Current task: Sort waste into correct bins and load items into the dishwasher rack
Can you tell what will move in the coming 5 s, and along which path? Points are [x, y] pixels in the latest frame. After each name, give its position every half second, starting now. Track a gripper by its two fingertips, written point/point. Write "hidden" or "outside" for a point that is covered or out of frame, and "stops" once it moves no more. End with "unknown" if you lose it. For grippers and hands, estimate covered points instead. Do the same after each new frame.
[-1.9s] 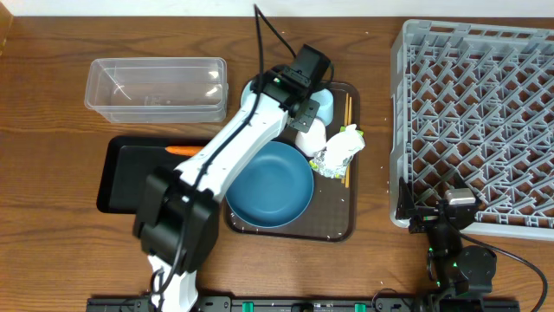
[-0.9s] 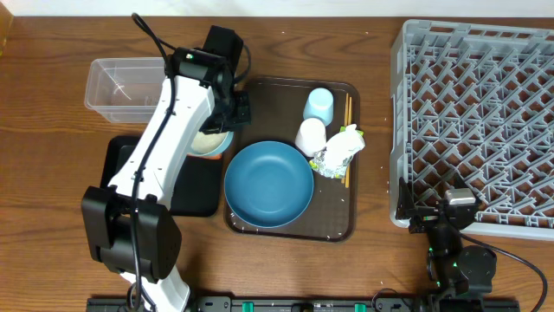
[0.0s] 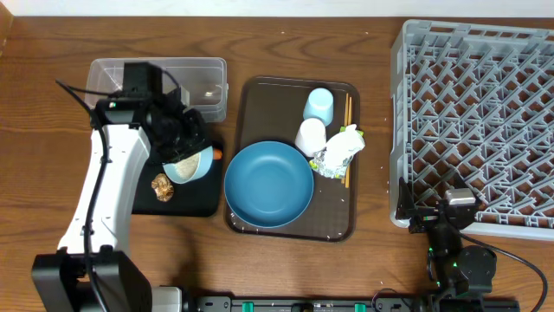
small light blue bowl: [188, 160] [190, 166] [189, 164] [182, 161] [177, 158] [175, 156] [173, 155] [172, 154] [171, 153] [170, 153] [166, 151]
white rice: [185, 164] [184, 172] [181, 175] [176, 179] [178, 185] stops
robot's left gripper: [211, 141]/[212, 141] [206, 147]/[207, 146] [196, 150]/[196, 150] [194, 149]/[194, 149] [182, 144]/[182, 144] [173, 143]/[173, 143] [174, 141]/[174, 140] [173, 139]/[173, 138] [168, 136]/[167, 136] [166, 136]/[166, 136] [164, 135]/[163, 134]

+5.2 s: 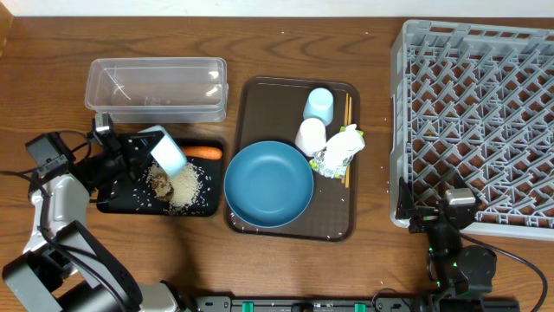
small light blue bowl: [164, 151] [163, 149] [165, 150] [164, 145] [164, 146] [168, 146] [184, 146] [194, 133] [231, 98] [247, 98] [251, 102]
robot's left gripper: [162, 134]/[161, 133] [162, 134]/[162, 134] [163, 132]/[163, 132] [166, 131]/[166, 131] [166, 130]/[165, 130] [166, 130]/[166, 129] [194, 124]/[194, 124] [217, 124]/[218, 124] [269, 99]/[270, 99] [275, 101]/[276, 101] [280, 103]/[280, 104]

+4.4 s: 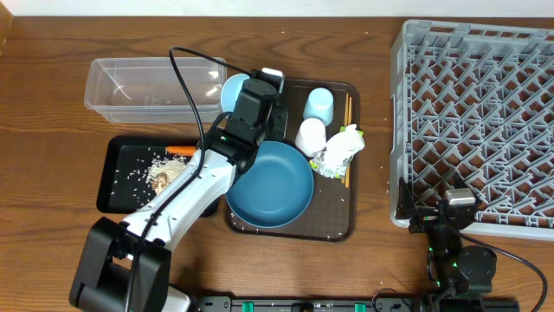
small light blue bowl: [246, 97] [250, 101] [254, 105] [257, 106] [255, 95] [218, 110] [186, 125] [177, 142] [167, 140] [158, 138] [149, 135]
robot's left gripper: [275, 102]/[276, 102] [278, 103]/[279, 103] [282, 109]/[283, 109] [282, 113]/[283, 113] [285, 93]/[286, 93] [239, 96]/[239, 95] [191, 108]/[191, 108] [175, 126]/[175, 125] [147, 126]/[147, 125] [139, 116]/[139, 115] [137, 114]/[137, 113]

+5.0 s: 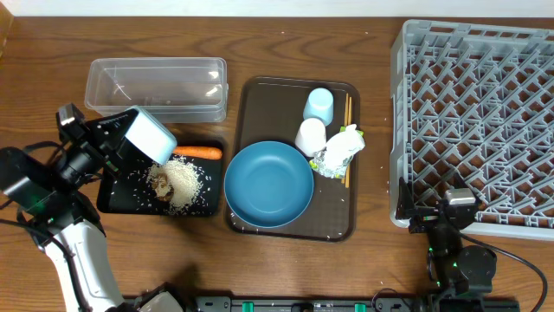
small light blue bowl: [149, 135] [158, 112] [168, 88] [166, 64] [196, 63] [222, 69] [249, 78] [262, 92] [271, 101] [277, 105] [277, 105]
robot's left gripper: [137, 114]/[137, 113] [143, 102]/[143, 101] [187, 94]/[187, 94] [163, 57]/[163, 57] [212, 59]/[212, 59] [254, 69]/[255, 69] [280, 82]/[281, 82] [287, 93]/[288, 94] [291, 103]/[295, 105] [289, 107]/[294, 108] [272, 90]/[293, 95]

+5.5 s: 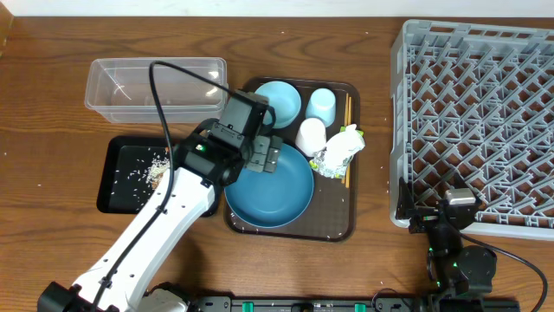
robot's left gripper: [228, 135]/[270, 146] [147, 145]/[190, 124] [156, 174]/[196, 151] [163, 176]/[202, 152] [142, 161]/[170, 127] [123, 174]/[143, 135] stops
robot's right gripper: [403, 178]/[452, 174] [403, 178]/[452, 174] [403, 178]/[452, 174] [385, 184]/[426, 167] [372, 212]/[393, 179] [370, 172]/[397, 146] [260, 196]/[288, 158] [239, 211]/[264, 177] [232, 222]/[253, 187] [237, 227]/[252, 199] [236, 226]/[247, 206]

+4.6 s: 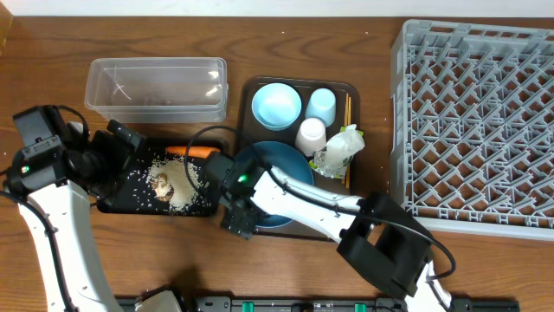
large blue plate: [268, 184] [269, 184] [269, 184] [270, 182] [268, 178] [267, 176] [263, 180] [280, 192] stops
robot's right gripper: [237, 230]/[250, 204] [235, 224]/[244, 206] [237, 220]/[243, 209] [241, 220]/[245, 212] [245, 212]/[245, 212] [246, 211]/[246, 211] [236, 210]/[236, 210] [246, 199]/[249, 196] [243, 218]/[256, 199] [247, 226]/[262, 205] [247, 223]/[261, 204]

